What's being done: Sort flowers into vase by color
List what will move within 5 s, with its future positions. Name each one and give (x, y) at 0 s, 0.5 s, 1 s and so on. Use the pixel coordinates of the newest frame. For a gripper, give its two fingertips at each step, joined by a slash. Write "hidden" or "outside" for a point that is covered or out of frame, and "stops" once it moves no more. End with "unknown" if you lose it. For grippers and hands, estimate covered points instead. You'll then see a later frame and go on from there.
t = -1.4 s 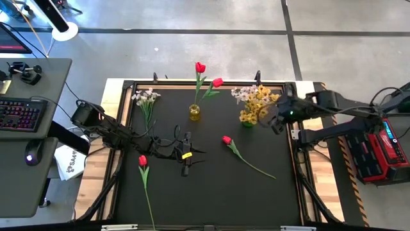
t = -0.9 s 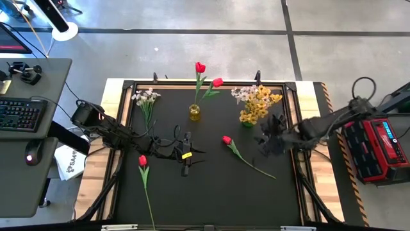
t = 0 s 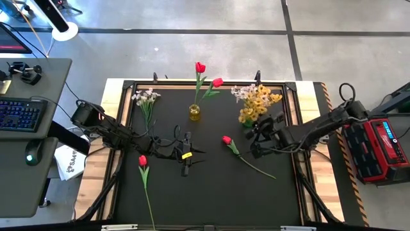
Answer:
red tulip: (241, 156) (241, 156) (241, 156) (241, 156) (241, 156) (241, 156) (236, 155) (213, 149) (201, 123) (194, 99) (190, 90)
left gripper: (206, 152)/(205, 160) (206, 152)/(205, 160) (206, 152)/(205, 160) (206, 152)/(205, 160) (207, 152)/(205, 160) (207, 153)/(205, 160) (204, 151)/(202, 159) (188, 145)/(185, 153) (174, 142)/(174, 150) (170, 142)/(172, 150) (170, 142)/(172, 150)
right gripper: (252, 119)/(242, 126) (253, 118)/(243, 125) (254, 117)/(244, 123) (253, 118)/(245, 125) (249, 132)/(243, 137) (245, 145)/(241, 150) (237, 155)/(235, 158) (213, 148)/(213, 151) (200, 124)/(200, 126) (191, 100)/(190, 102) (187, 92)/(186, 94)

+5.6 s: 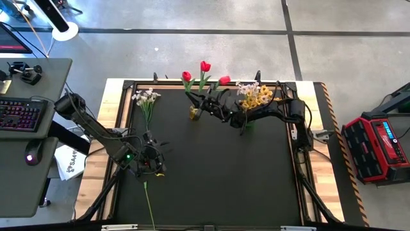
red tulip: (190, 89) (185, 96) (180, 99) (175, 99) stops
left gripper: (170, 142)/(172, 150) (170, 142)/(173, 150) (170, 142)/(173, 150) (170, 142)/(172, 150) (161, 144)/(168, 146) (150, 143)/(158, 144) (139, 144)/(148, 144) (136, 140)/(147, 139) (142, 130)/(153, 131) (144, 128)/(154, 129) (147, 128)/(154, 129)
right gripper: (186, 91)/(185, 93) (185, 94)/(183, 96) (185, 96)/(181, 99) (187, 97)/(180, 102) (194, 120)/(185, 124) (207, 146)/(200, 152) (222, 162)/(216, 169) (239, 158)/(232, 166) (238, 152)/(233, 160) (233, 150)/(229, 158) (233, 149)/(229, 157)

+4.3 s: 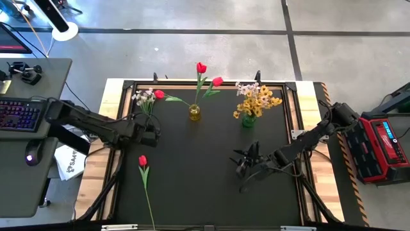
white flower bunch: (147, 107) (152, 108) (158, 109) (165, 111) (178, 111) (191, 112) (202, 121) (210, 141) (218, 160) (219, 153) (231, 149)
left gripper: (142, 128)/(154, 129) (146, 128)/(154, 129) (149, 128)/(154, 129) (154, 128)/(155, 129) (162, 126)/(163, 127) (170, 124)/(171, 126) (180, 129)/(181, 131) (191, 144)/(191, 146) (202, 158)/(202, 160) (205, 156)/(205, 162) (204, 148)/(205, 158)
right gripper: (233, 150)/(229, 158) (233, 149)/(229, 157) (233, 149)/(229, 156) (232, 149)/(228, 157) (230, 151)/(227, 159) (228, 154)/(225, 162) (223, 156)/(221, 165) (215, 156)/(214, 167) (207, 157)/(206, 169) (206, 158)/(206, 162) (220, 156)/(220, 158)

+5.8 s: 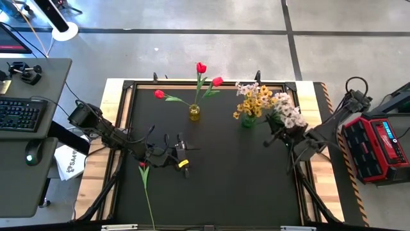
white flower bunch: (283, 114) (284, 105) (277, 101) (267, 100) (260, 99) (255, 100) (255, 101) (250, 107) (249, 107) (250, 105) (251, 103)
yellow flower bunch: (256, 103) (255, 103) (254, 103) (246, 103) (246, 104) (245, 106) (243, 111) (243, 114) (244, 113) (246, 112) (247, 110)
right gripper: (267, 117)/(266, 119) (269, 107)/(267, 108) (266, 104)/(264, 106) (259, 106)/(257, 107) (256, 107)/(254, 109) (253, 110)/(251, 111) (253, 111)/(251, 114) (255, 112)/(249, 117) (258, 111)/(250, 118) (261, 110)/(254, 119) (263, 110)/(257, 119)

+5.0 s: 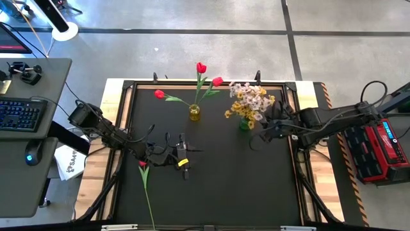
white flower bunch: (251, 103) (251, 103) (251, 103) (251, 103) (251, 103) (248, 101) (250, 99) (276, 92) (279, 91) (276, 94) (270, 95)
green glass vase: (245, 123) (245, 123) (245, 123) (245, 123) (245, 123) (245, 122) (249, 121) (264, 117) stops
yellow flower bunch: (247, 110) (247, 110) (247, 110) (247, 110) (247, 109) (243, 107) (247, 105) (269, 98) (272, 97) (268, 99) (263, 100)
white flower bunch: (242, 98) (242, 98) (242, 98) (242, 98) (242, 97) (240, 95) (244, 94) (268, 85) (273, 85) (268, 88) (263, 89)
left gripper: (204, 151)/(202, 161) (204, 151)/(202, 161) (204, 151)/(202, 161) (204, 151)/(202, 161) (204, 151)/(202, 161) (204, 151)/(202, 161) (204, 151)/(202, 161) (204, 151)/(203, 162) (204, 151)/(203, 162) (200, 149)/(200, 160) (194, 149)/(194, 160)
right gripper: (263, 110)/(257, 119) (265, 116)/(257, 124) (258, 116)/(249, 124) (256, 114)/(247, 123) (251, 114)/(244, 121) (248, 114)/(244, 118) (252, 112)/(248, 116) (270, 108)/(266, 113) (270, 108)/(266, 114) (269, 108)/(265, 115) (268, 108)/(264, 117)

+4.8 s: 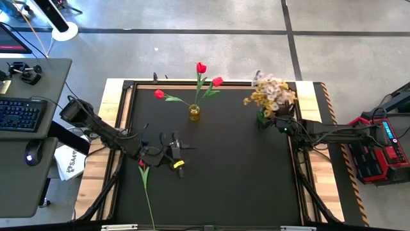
white flower bunch: (274, 96) (264, 95) (247, 97) (209, 110) (209, 110) (209, 110) (218, 103) (229, 94) (240, 85) (253, 75) (261, 70)
green glass vase: (264, 117) (263, 116) (259, 116) (247, 118) (247, 118) (247, 119) (251, 119) (257, 120) (262, 120) (262, 112) (261, 107)
yellow flower bunch: (266, 100) (259, 100) (245, 103) (210, 114) (210, 114) (210, 114) (219, 106) (229, 97) (240, 89) (251, 82) (257, 78)
white flower bunch: (266, 89) (260, 88) (245, 93) (208, 113) (208, 113) (208, 113) (216, 106) (226, 97) (237, 88) (245, 79) (250, 74)
left gripper: (197, 148)/(198, 159) (188, 151)/(189, 162) (181, 153)/(182, 164) stops
right gripper: (268, 108)/(265, 116) (268, 109)/(263, 119) (267, 110)/(261, 123) (262, 115)/(256, 125) (250, 114)/(246, 124) (239, 113)/(236, 122) (243, 111)/(241, 119) (251, 109)/(248, 115) (259, 107)/(256, 112) (262, 101)/(258, 106) (265, 98)/(259, 103)

